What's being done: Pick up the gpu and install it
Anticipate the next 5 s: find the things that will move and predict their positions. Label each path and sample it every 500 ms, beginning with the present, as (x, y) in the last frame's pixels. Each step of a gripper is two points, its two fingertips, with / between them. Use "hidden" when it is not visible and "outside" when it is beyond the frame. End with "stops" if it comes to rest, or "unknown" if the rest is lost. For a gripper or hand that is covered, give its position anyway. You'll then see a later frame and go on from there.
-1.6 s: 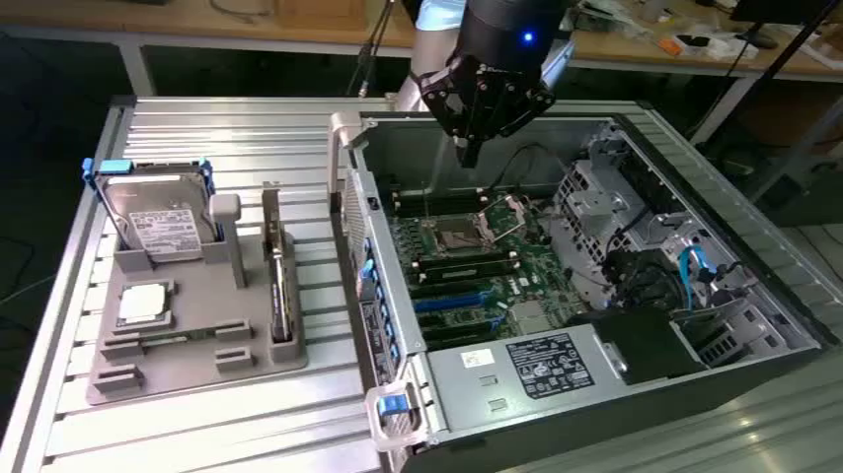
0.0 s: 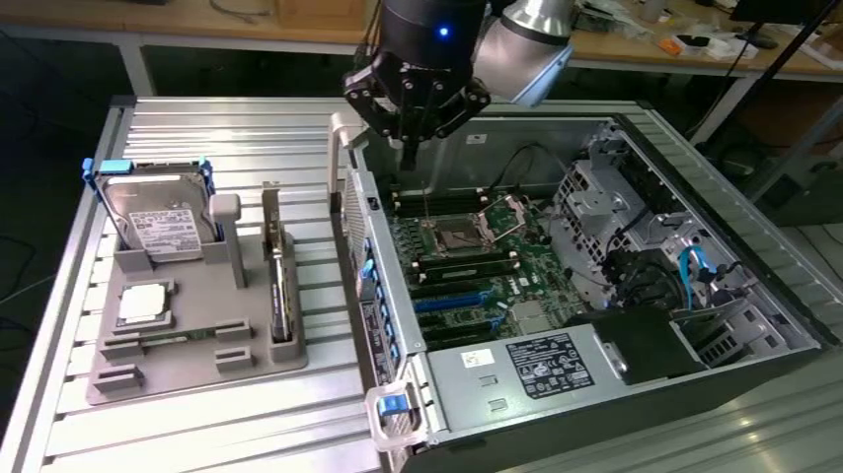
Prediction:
gripper: (409, 163)/(408, 163) (378, 165)/(377, 165) (358, 166)/(357, 166) (338, 167)/(338, 167) (318, 169)/(318, 169) (302, 170)/(301, 170) (298, 170)/(298, 170) (297, 171)/(296, 171) (294, 170)/(294, 170) (284, 170)/(284, 170) (270, 171)/(269, 171)

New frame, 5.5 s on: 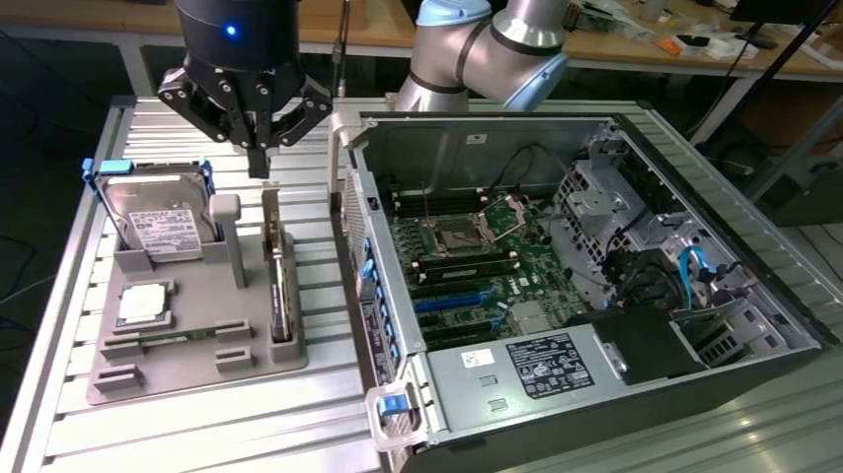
gripper: (262, 171)/(262, 171) (262, 172)/(262, 172) (273, 173)/(251, 172) (284, 174)/(240, 173) (288, 184)/(237, 182) (289, 193)/(239, 192) (289, 208)/(239, 207) (284, 216)/(233, 215) stops

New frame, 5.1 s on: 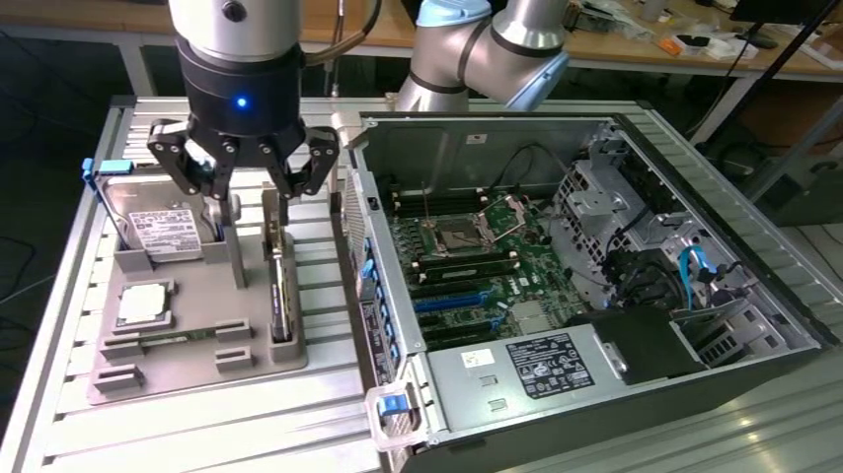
gripper: (283, 218)/(233, 219) (283, 220)/(233, 224) (285, 224)/(236, 228) (288, 227)/(239, 230) (297, 229)/(249, 231) (299, 235)/(252, 236) (299, 240)/(253, 242) (300, 247)/(255, 248) (300, 252)/(256, 253) (299, 255)/(255, 257) (297, 258)/(253, 260)

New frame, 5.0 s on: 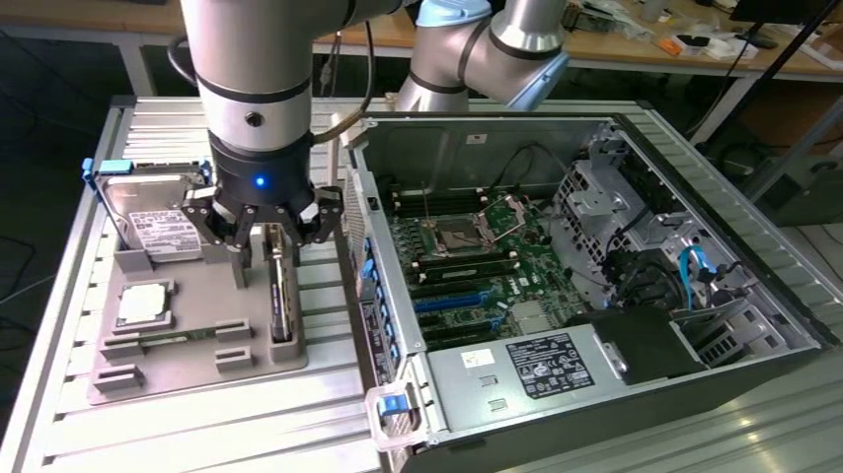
gripper: (297, 258)/(253, 260) (297, 262)/(254, 264) (297, 266)/(255, 268) (298, 271)/(256, 273) (298, 272)/(256, 275) (297, 272)/(256, 277) (297, 273)/(257, 279) (297, 273)/(257, 279) (297, 273)/(257, 279) (291, 275)/(264, 279) (285, 276)/(270, 278)

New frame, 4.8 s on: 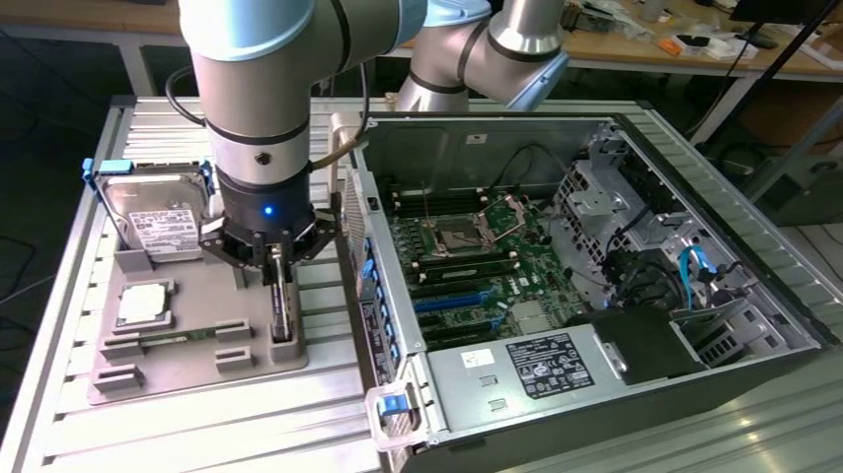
graphics card with metal bracket: (277, 272) (276, 270) (276, 267) (276, 265) (275, 262) (275, 257) (274, 250) (272, 243) (272, 237) (271, 230) (270, 223)
gripper: (286, 276)/(269, 278) (285, 276)/(270, 278) (285, 273)/(269, 275) (285, 267)/(268, 269) (284, 263)/(268, 265) (284, 258)/(267, 260) (283, 252)/(266, 254) (282, 244)/(264, 246) (281, 237)/(263, 239) (280, 230)/(262, 231) (279, 223)/(261, 225)

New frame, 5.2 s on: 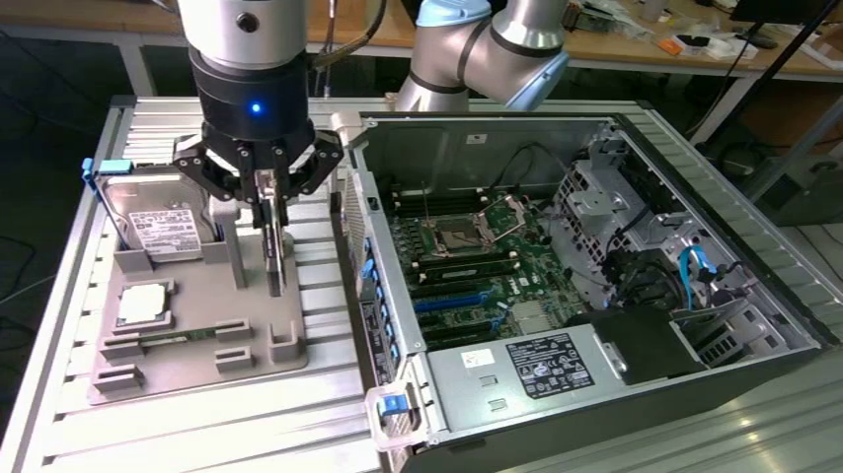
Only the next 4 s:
graphics card with metal bracket: (270, 221) (269, 215) (269, 209) (268, 202) (267, 194) (267, 187) (266, 181) (269, 179) (277, 178)
gripper: (279, 220)/(260, 222) (278, 213)/(259, 215) (278, 207)/(258, 209) (276, 199)/(257, 201) (276, 191)/(255, 193) (275, 184)/(254, 185) (274, 176)/(254, 177) (280, 173)/(259, 174) (287, 172)/(266, 174)

